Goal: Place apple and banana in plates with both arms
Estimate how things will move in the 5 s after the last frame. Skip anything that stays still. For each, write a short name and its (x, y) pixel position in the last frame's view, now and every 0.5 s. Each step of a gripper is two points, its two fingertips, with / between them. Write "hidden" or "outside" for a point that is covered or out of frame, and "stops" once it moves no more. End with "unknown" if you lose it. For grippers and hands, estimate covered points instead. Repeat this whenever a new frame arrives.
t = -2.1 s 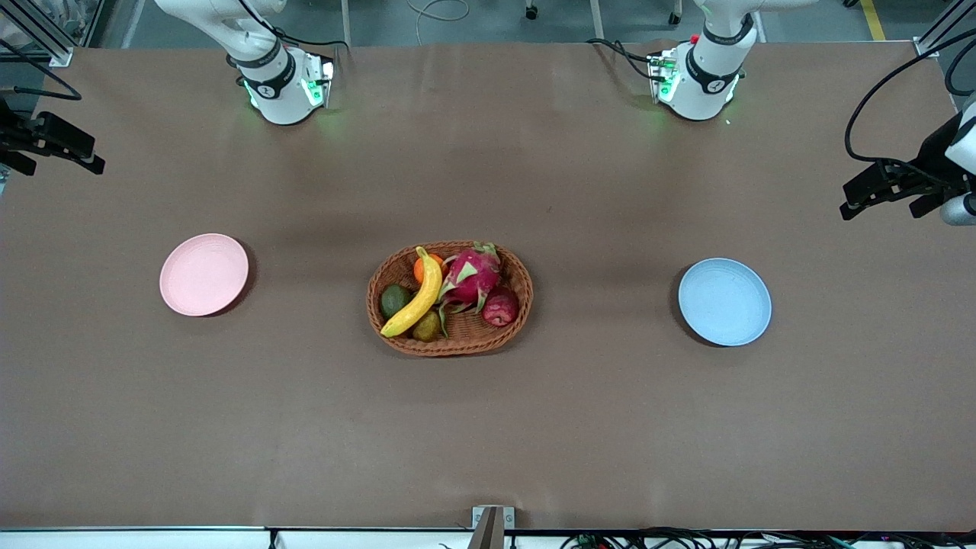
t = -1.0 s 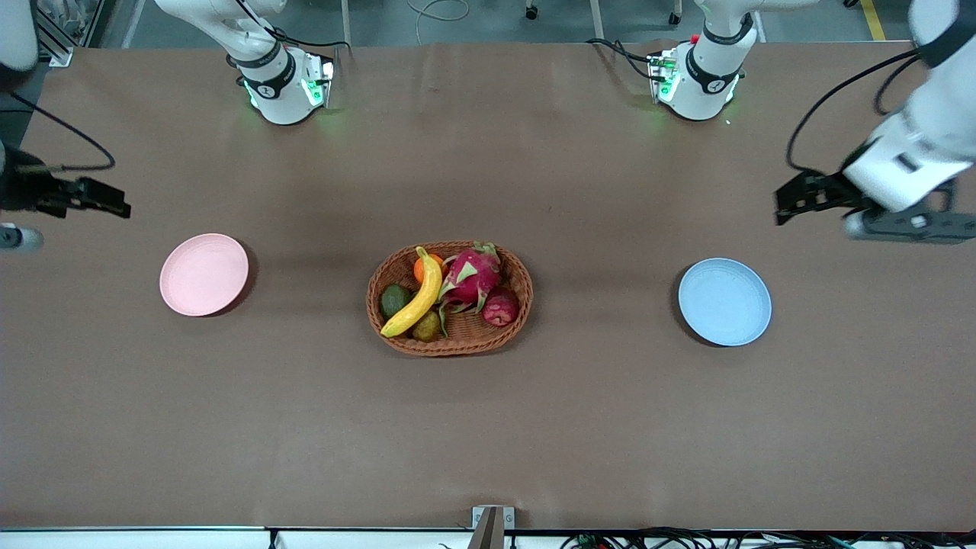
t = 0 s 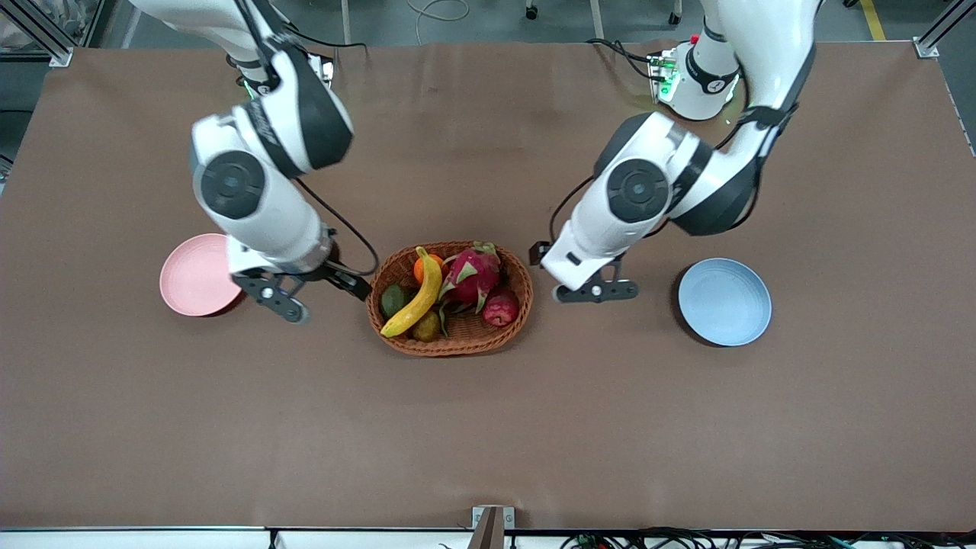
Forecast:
yellow banana: (419, 296) (419, 296) (419, 297) (418, 299) (350, 300) (240, 287) (194, 270) (200, 265) (217, 264) (226, 262) (226, 262)
red apple: (500, 308) (500, 308) (500, 308) (500, 308) (500, 308) (499, 309) (511, 310) (580, 310) (672, 305) (721, 302) (731, 305)
robot's left gripper: (542, 265)/(589, 262) (489, 297)/(529, 285) (483, 310)/(519, 293) (481, 310)/(517, 293) (482, 313)/(517, 295) (482, 314)/(513, 299) (483, 314)/(515, 299) (559, 320)/(592, 300) (662, 307)/(697, 290) (705, 307)/(738, 294) (718, 313)/(750, 301)
robot's right gripper: (321, 267)/(361, 293) (396, 282)/(424, 311) (408, 287)/(432, 313) (411, 299)/(423, 311) (354, 303)/(368, 316) (232, 290)/(249, 296) (180, 265)/(193, 266) (200, 259)/(211, 258) (186, 265)/(209, 261) (155, 286)/(185, 278) (70, 290)/(112, 276)

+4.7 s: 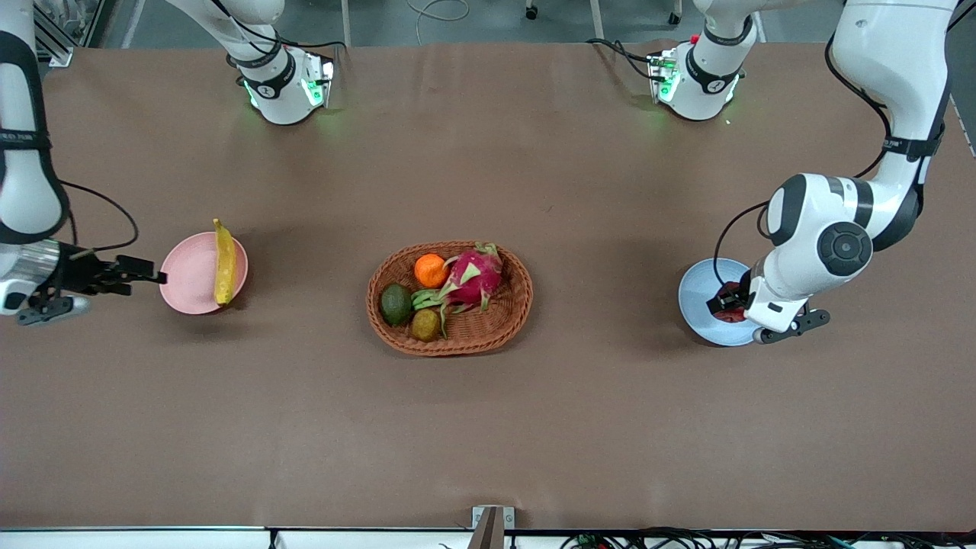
robot's left gripper: (716, 309)/(750, 296) (716, 313)/(747, 301) (719, 310)/(757, 296) (753, 286)/(800, 278) (814, 236)/(869, 236) (856, 204)/(921, 203) stops
robot's right gripper: (129, 290)/(162, 279) (41, 283)/(88, 272) outside/(43, 272) (47, 264)/(106, 264) (31, 225)/(93, 225) (37, 191)/(101, 191) (24, 162)/(90, 162) stops

